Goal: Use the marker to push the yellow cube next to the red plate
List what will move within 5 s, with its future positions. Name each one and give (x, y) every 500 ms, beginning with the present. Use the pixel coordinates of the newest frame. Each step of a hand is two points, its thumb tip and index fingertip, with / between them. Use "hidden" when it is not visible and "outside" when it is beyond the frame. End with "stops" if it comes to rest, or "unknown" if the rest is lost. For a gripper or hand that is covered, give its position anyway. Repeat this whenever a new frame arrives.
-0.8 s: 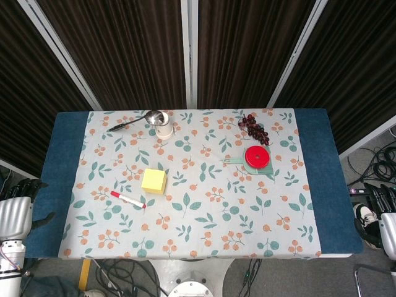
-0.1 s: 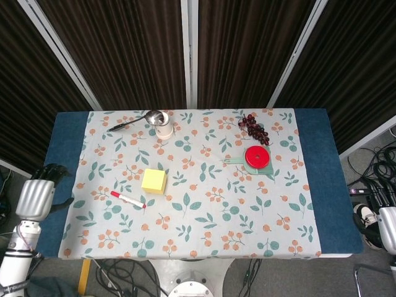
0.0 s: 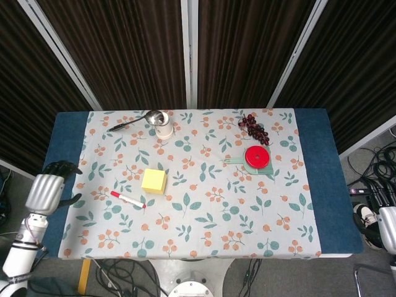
white marker with red cap: (128, 199) (128, 199) (128, 199) (128, 199) (128, 199) (129, 198) (126, 195) (116, 188) (130, 186) (144, 184) (151, 179)
yellow cube: (154, 181) (154, 181) (154, 181) (154, 181) (154, 181) (154, 181) (154, 181) (154, 181) (157, 181) (170, 177) (177, 173)
left robot hand: (80, 195)/(82, 173) (109, 202)/(116, 182) (124, 205)/(131, 190) (125, 204)/(130, 192) (125, 201)/(129, 193) (125, 201)/(129, 193) (120, 199)/(122, 190) (110, 193)/(111, 185) (123, 190)/(125, 182) (137, 188)/(140, 180) (144, 183)/(147, 175)
right robot hand: (355, 215)/(361, 178) (356, 216)/(364, 179) (358, 217)/(367, 181) (359, 218)/(369, 182) (359, 218)/(369, 182) (359, 218)/(370, 182) (361, 219)/(372, 182) (362, 219)/(372, 183) (363, 218)/(373, 183) (364, 219)/(375, 183) (366, 220)/(378, 184)

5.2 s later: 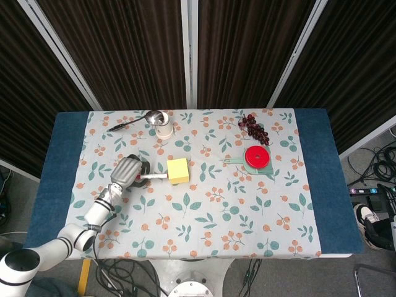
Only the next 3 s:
white marker with red cap: (152, 176) (155, 174) (175, 171) (197, 171) (173, 174) (151, 184) (150, 181)
yellow cube: (178, 171) (180, 170) (202, 169) (223, 169) (220, 171) stops
left robot hand: (145, 181)/(148, 172) (148, 178)/(150, 170) (168, 174)/(171, 166) (191, 174)/(194, 166) (167, 178)/(170, 169) (141, 185)/(144, 175) (120, 181)/(126, 160)
right robot hand: (366, 220)/(379, 184) (368, 221)/(380, 185) (371, 222)/(385, 187) (374, 223)/(390, 189) (372, 222)/(387, 187) (368, 221)/(380, 185) (365, 220)/(377, 184)

